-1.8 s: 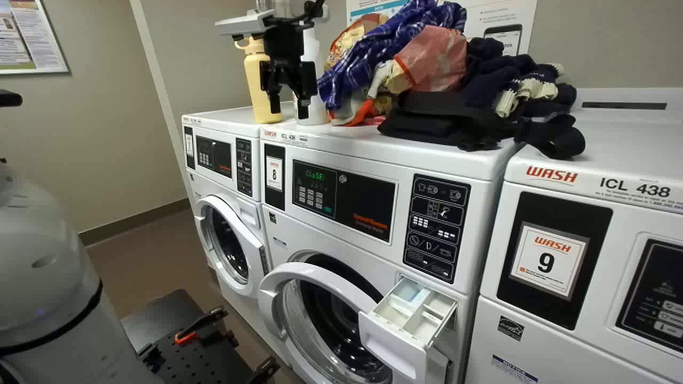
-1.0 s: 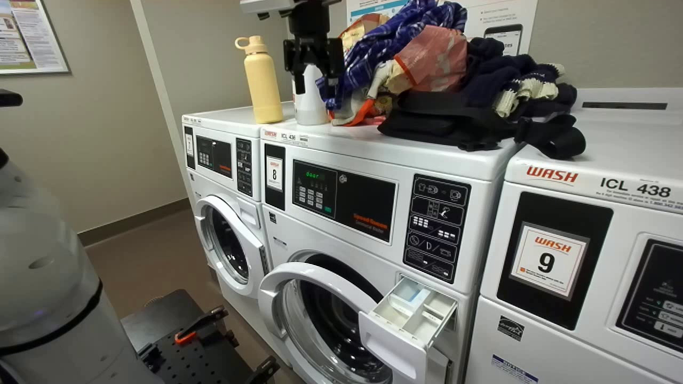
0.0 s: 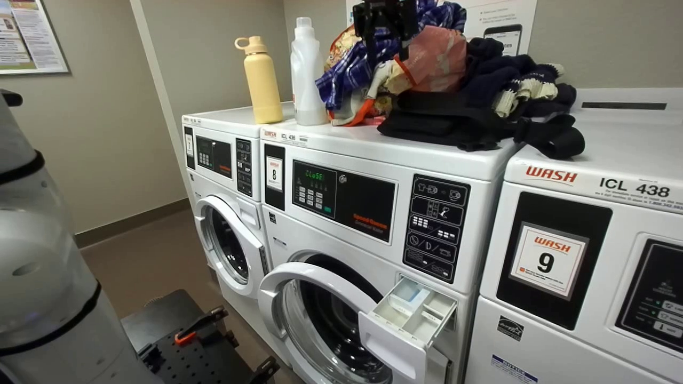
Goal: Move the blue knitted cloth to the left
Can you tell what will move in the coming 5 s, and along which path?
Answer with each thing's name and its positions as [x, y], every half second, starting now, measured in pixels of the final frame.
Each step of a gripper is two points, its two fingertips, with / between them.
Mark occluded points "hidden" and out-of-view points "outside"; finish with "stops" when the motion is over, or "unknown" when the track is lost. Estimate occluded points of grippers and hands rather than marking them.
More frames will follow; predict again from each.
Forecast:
navy knitted cloth with cream trim: [516, 85] [516, 85] [516, 85] [516, 85] [516, 85] [516, 85] [516, 85] [513, 84] [507, 77] [502, 62] [491, 50]
gripper: [404, 59]/[374, 57] [430, 61]/[400, 57] [447, 77]/[420, 72] [463, 82]/[435, 76] [472, 89]/[445, 83] [477, 104]/[452, 97] [473, 107]/[463, 103] [467, 99]/[465, 98] [467, 63]/[465, 62] outside outside

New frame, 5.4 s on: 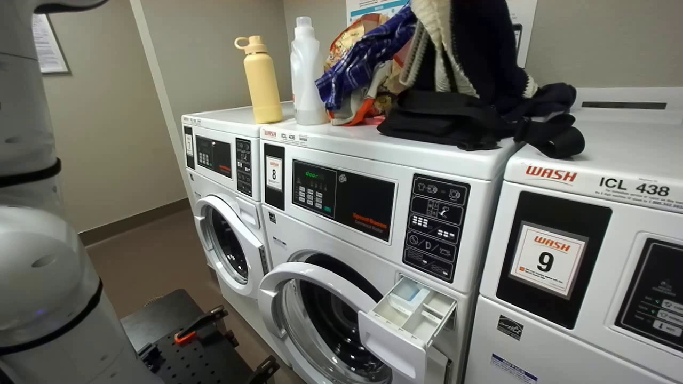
navy knitted cloth with cream trim: [470, 45] [443, 38] [425, 33] [419, 38] [414, 44] [411, 50] [411, 54] [412, 58] stops
gripper: outside outside outside outside outside outside outside [375, 25]/[373, 24] [376, 36]/[373, 35] [379, 26]/[365, 18] outside

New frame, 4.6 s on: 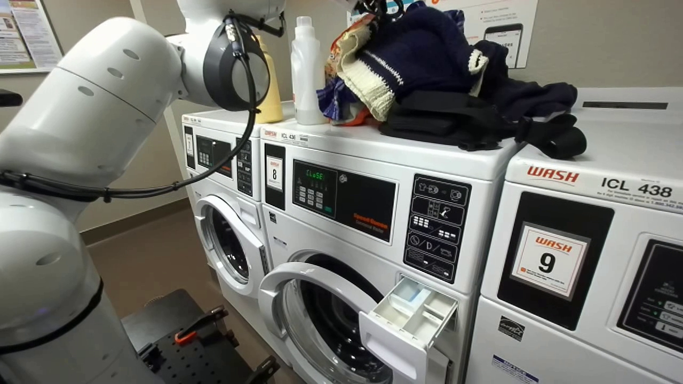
navy knitted cloth with cream trim: [412, 60] [412, 60] [412, 60] [412, 60] [410, 62] [405, 62] [399, 55] [395, 41] [393, 27] [390, 25] [383, 34]
gripper: [380, 21]/[363, 12] outside outside [446, 16]/[424, 8] [449, 41]/[431, 31] [436, 49]/[429, 45] [409, 24]/[407, 23] [388, 2]/[386, 1] outside outside [362, 25]/[360, 23]

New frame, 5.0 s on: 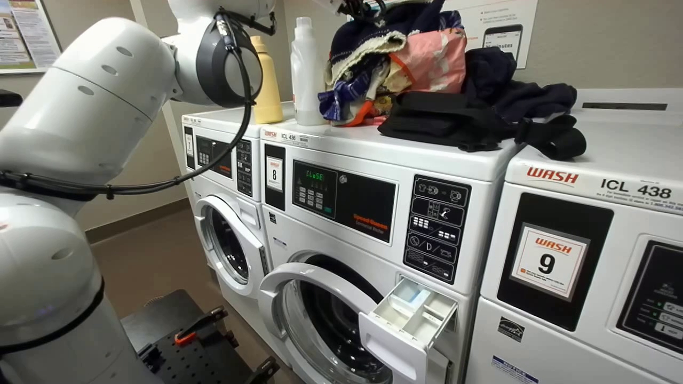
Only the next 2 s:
gripper: [362, 25]/[360, 23] [360, 42]/[353, 37] [363, 33]/[346, 21] outside outside

